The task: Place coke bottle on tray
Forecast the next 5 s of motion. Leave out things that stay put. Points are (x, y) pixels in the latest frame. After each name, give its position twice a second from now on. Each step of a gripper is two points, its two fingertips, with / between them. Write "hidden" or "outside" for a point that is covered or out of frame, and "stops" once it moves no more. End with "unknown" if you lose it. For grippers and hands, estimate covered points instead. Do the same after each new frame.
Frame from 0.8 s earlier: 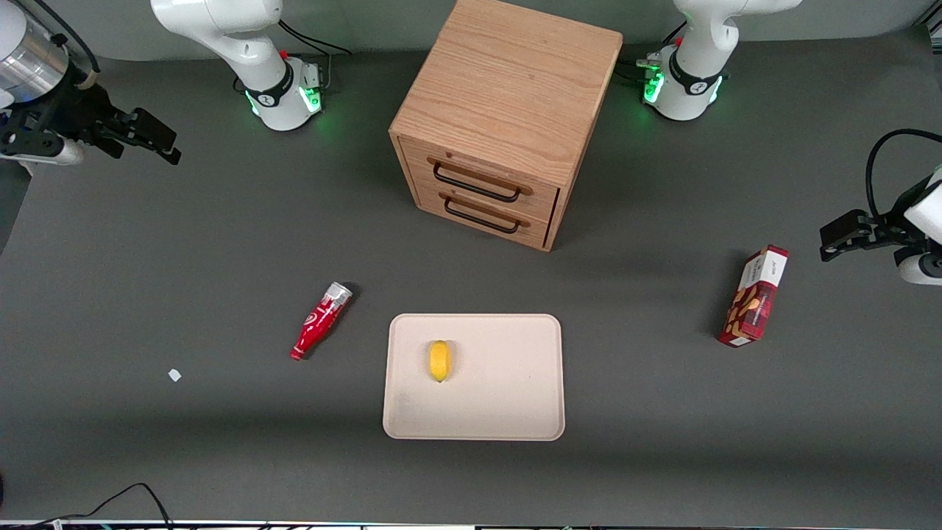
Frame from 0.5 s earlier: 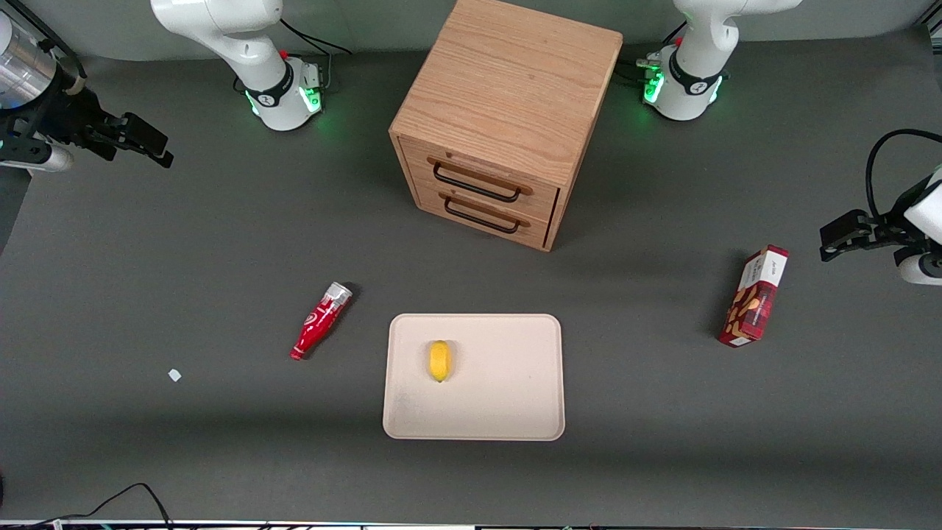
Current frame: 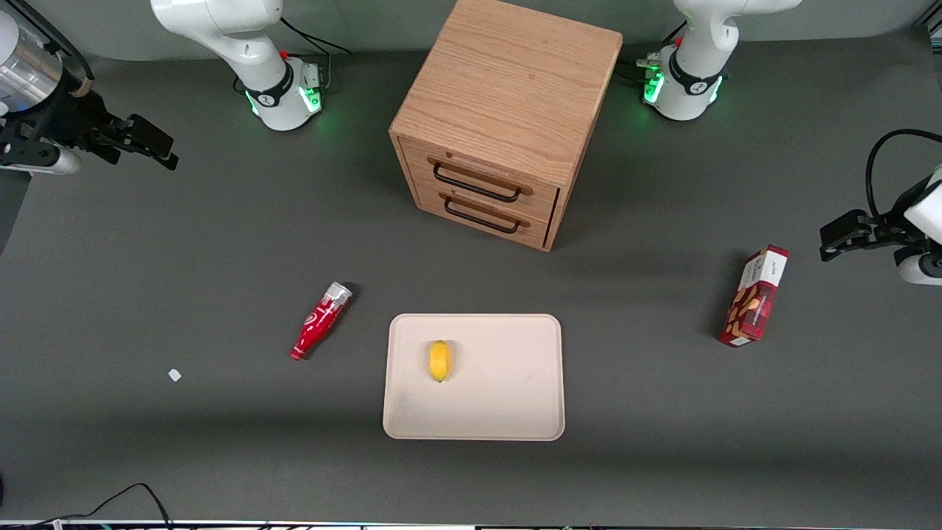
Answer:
red coke bottle: (322, 318) (322, 318) (322, 318) (322, 318) (322, 318) (303, 313) (294, 304) (351, 328) (394, 357) (405, 364) (414, 364)
gripper: (122, 160)/(175, 165) (159, 200)/(213, 208) (275, 284)/(313, 304) (302, 311)/(332, 331) (314, 316)/(333, 328) (299, 313)/(319, 323) (251, 299)/(279, 304) (357, 332)/(383, 333) (389, 362)/(411, 363) (396, 365)/(418, 366) (384, 369)/(422, 372)

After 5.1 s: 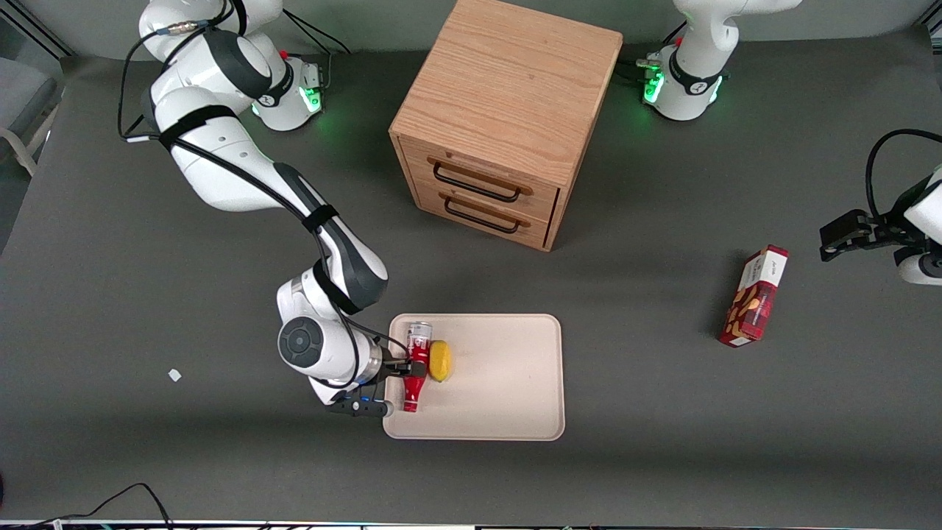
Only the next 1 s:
gripper: (382, 370)/(419, 373) (305, 341)/(353, 345) (126, 220)/(188, 224)

